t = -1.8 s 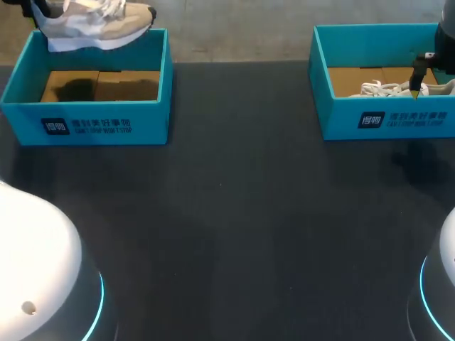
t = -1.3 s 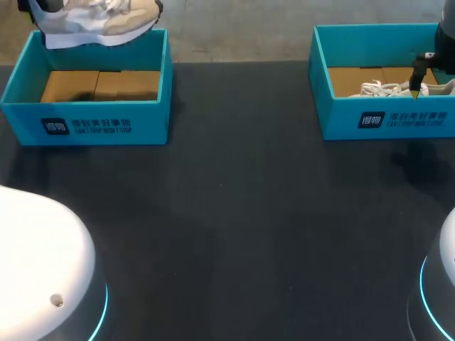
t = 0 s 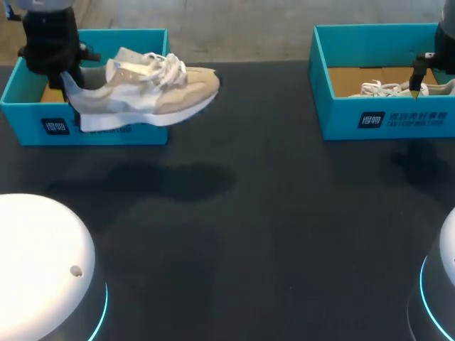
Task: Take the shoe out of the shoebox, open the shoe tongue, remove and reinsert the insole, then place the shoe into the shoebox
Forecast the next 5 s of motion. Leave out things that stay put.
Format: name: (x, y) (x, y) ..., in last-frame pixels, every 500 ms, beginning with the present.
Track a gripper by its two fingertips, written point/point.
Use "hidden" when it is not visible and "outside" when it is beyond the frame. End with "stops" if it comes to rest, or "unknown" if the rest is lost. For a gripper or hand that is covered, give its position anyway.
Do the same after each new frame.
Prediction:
beige and white sneaker: (139, 92) (185, 118) (204, 139) (233, 165) (234, 188) (237, 210) stops
black insole with white logo: hidden hidden (207, 148) (235, 172) (236, 195) (239, 214) stops
robot's left gripper: (74, 100)/(66, 100) (115, 124)/(108, 124) (134, 145)/(126, 145) (161, 168)/(153, 167) (165, 190)/(158, 190) (171, 208)/(165, 208) (182, 208)/(163, 207) (195, 181)/(157, 188) (174, 150)/(139, 171) (146, 140)/(119, 169) (121, 153)/(103, 184)

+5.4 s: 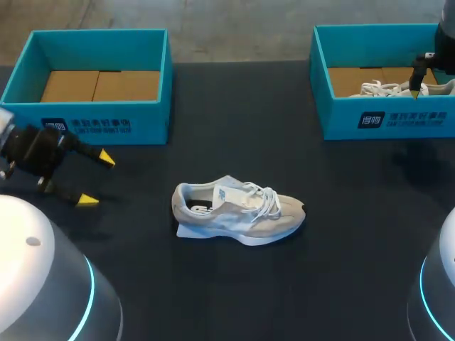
robot's left gripper: (112, 168)/(98, 201) (105, 182)/(92, 216) (104, 183)/(92, 216) (110, 184)/(101, 217) (130, 193)/(125, 225) (159, 192)/(156, 224) (181, 192)/(178, 223) (194, 195)/(191, 225) (195, 198)/(193, 224) stops

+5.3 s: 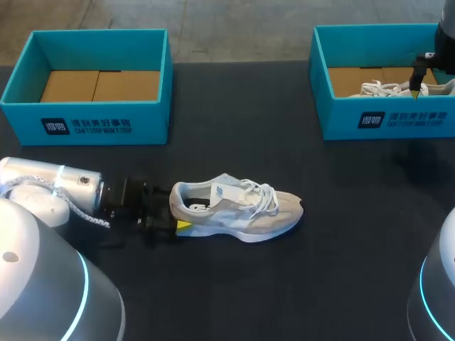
robot's right gripper: (417, 97)/outside (417, 97)/outside (390, 114)/(430, 119) (355, 129)/(396, 136) (317, 152)/(357, 160) (292, 176)/(332, 182) (290, 175)/(330, 181) (267, 175)/(308, 179) (235, 181)/(276, 184) (212, 190)/(252, 190) (200, 193)/(239, 190)

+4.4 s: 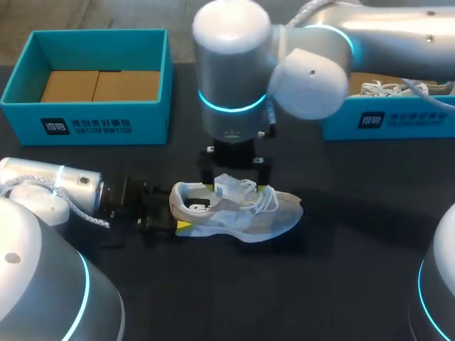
robot's right gripper: (216, 189)/(256, 190) (201, 192)/(241, 189) (200, 199)/(237, 194) (207, 205)/(242, 198) (214, 209)/(247, 199) (228, 208)/(259, 195) (236, 201)/(268, 187) (237, 197)/(272, 187) (239, 193)/(263, 189) (254, 189)/(256, 189) (270, 194)/(271, 194)

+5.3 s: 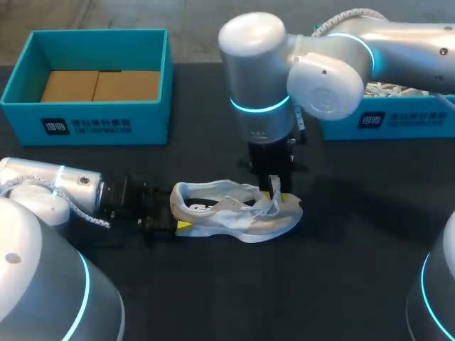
robot's right gripper: (273, 198)/(281, 199) (280, 202)/(303, 204) (285, 201)/(311, 205) (278, 183)/(312, 186) (259, 168)/(282, 165) (242, 162)/(242, 162) (224, 173)/(224, 173) (222, 182)/(222, 182) (222, 183)/(222, 183) (223, 184)/(223, 184) (221, 197)/(221, 197)

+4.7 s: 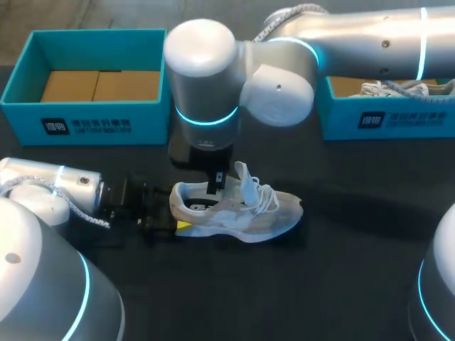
black insole with white logo: (238, 213) (238, 213) (238, 213) (238, 213) (238, 213) (239, 211) (239, 208) (237, 202) (232, 197) (218, 191) (209, 190)
robot's right gripper: (220, 188)/(220, 188) (224, 202)/(224, 202) (225, 206)/(226, 196) (223, 213)/(224, 202) (224, 213)/(224, 212) (225, 213)/(225, 213) (233, 202)/(233, 202) (239, 192)/(239, 192) (227, 183)/(227, 182) (212, 175)/(211, 175) (200, 180)/(200, 179)

